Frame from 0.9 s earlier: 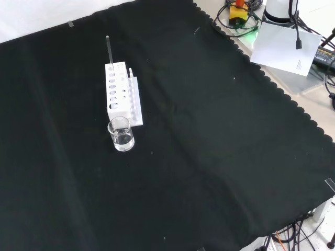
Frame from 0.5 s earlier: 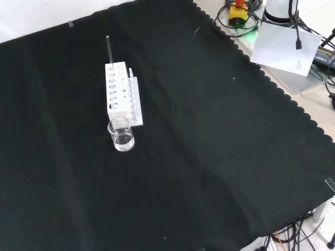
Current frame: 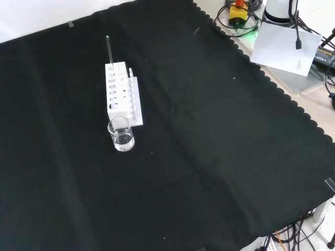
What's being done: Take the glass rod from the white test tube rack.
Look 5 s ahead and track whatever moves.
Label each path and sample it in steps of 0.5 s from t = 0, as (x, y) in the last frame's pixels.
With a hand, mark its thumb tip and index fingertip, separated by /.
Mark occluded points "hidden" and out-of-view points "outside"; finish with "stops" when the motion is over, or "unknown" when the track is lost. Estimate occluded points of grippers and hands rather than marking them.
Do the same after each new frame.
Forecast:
glass rod: (111, 60) (111, 60) (111, 60) (111, 60) (111, 60) (111, 60) (111, 60) (111, 60) (111, 60) (111, 60) (112, 53)
white robot hand: outside outside outside outside outside (78, 10)/(118, 19) (82, 23)/(119, 30) (89, 35)/(121, 38) (97, 41)/(122, 42) (99, 44)/(118, 45) (102, 36)/(118, 37)

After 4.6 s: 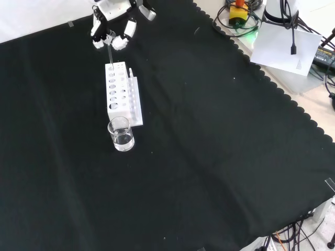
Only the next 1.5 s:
glass rod: (111, 60) (112, 51) (114, 43) (115, 35)
white robot hand: (99, 44)/(117, 45) (102, 34)/(118, 34) (106, 23)/(119, 23) (109, 13)/(119, 12)

